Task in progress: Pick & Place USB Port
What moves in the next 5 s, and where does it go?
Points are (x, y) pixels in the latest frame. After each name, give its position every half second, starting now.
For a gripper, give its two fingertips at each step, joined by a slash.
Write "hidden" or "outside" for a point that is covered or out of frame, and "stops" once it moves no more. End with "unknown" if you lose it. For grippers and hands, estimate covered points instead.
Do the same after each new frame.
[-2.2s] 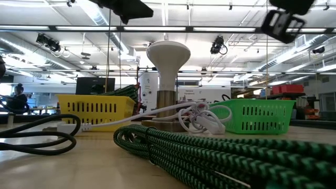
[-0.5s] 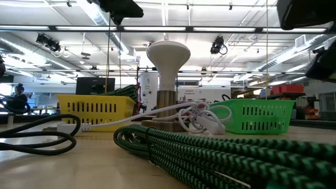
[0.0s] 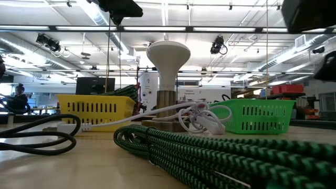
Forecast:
black USB cable: hidden hidden hidden hidden hidden hidden (284, 68) (244, 63) (234, 88) (237, 98) (238, 98)
robot's left gripper: (142, 15)/(141, 12) (142, 15)/(141, 12) (142, 15)/(141, 12) (140, 17)/(140, 14) (140, 17)/(139, 14) (140, 18)/(139, 16) (139, 19)/(138, 16) (139, 20)/(138, 17) (136, 23)/(135, 21) (136, 24)/(135, 21) (136, 26)/(135, 24)
robot's right gripper: outside outside outside outside outside outside (264, 58)/(264, 58) (215, 66)/(215, 66) (229, 93)/(229, 93) (223, 93)/(227, 94) (207, 48)/(211, 57)

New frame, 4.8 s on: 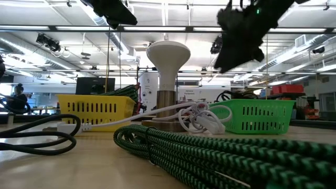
green braided cable bundle: (236, 159) (236, 159) (236, 159) (236, 159) (236, 159) (230, 162) (198, 64) hidden hidden hidden hidden
black looped cable: (30, 135) (30, 135) (30, 135) (30, 135) (30, 135) (30, 135) (15, 137) (12, 137) stops
robot's left gripper: (136, 24)/(135, 21) (135, 31)/(134, 29) (135, 31)/(134, 29) (134, 31)/(134, 28) (134, 32)/(134, 30) (133, 33)/(133, 30) (133, 33)/(133, 31) (139, 19)/(139, 16) outside outside outside
robot's right gripper: (215, 69)/(221, 73) (210, 35)/(212, 54) (239, 50)/(238, 81) (222, 91)/(225, 125) (211, 119)/(217, 147) (212, 169)/(216, 178) (198, 70)/(198, 70) outside outside outside outside

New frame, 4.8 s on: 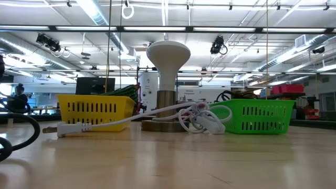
green braided cable bundle: hidden hidden hidden hidden (109, 33) (99, 58) (98, 64) (97, 71) (105, 84) (109, 92) (109, 92)
robot's left gripper: outside outside outside outside (120, 39)/(120, 38) (117, 63)/(117, 62) (115, 64)/(116, 63) (115, 73)/(116, 72) (107, 78)/(110, 77) (96, 81)/(97, 80) outside

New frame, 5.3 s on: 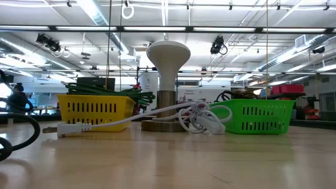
green braided cable bundle: (109, 92) (109, 92) (109, 92) (109, 92) (109, 92) (109, 92) (109, 92) (109, 92) (109, 92) (107, 93) (101, 92)
red cable bundle: hidden hidden hidden hidden (15, 69) (57, 24) (80, 50) (92, 55) (104, 60) (111, 81) (109, 90)
robot's left gripper: outside outside outside outside outside (71, 17)/(71, 15) (87, 50)/(87, 49) (97, 50)/(98, 50) (107, 63)/(108, 62) (102, 100)/(103, 99) (104, 98)/(107, 95)

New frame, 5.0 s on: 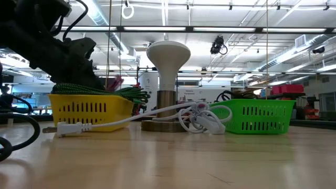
robot's left gripper: (104, 98)/(107, 95) (107, 95)/(110, 91) (112, 71)/(113, 65) outside outside outside outside outside outside outside outside

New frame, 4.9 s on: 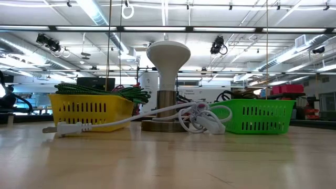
black looped cable: hidden hidden hidden hidden (210, 3) (228, 43) (241, 74) (242, 89) (253, 93) (256, 93) (256, 93)
robot's left gripper: outside outside outside outside outside outside outside outside outside (79, 7)/(79, 7) (58, 19)/(58, 19)
robot's right gripper: outside outside outside outside outside (227, 29)/(227, 29) (238, 67)/(238, 67) (238, 69)/(240, 70) (237, 63)/(243, 64) (235, 25)/(239, 29) (273, 32)/(274, 35)

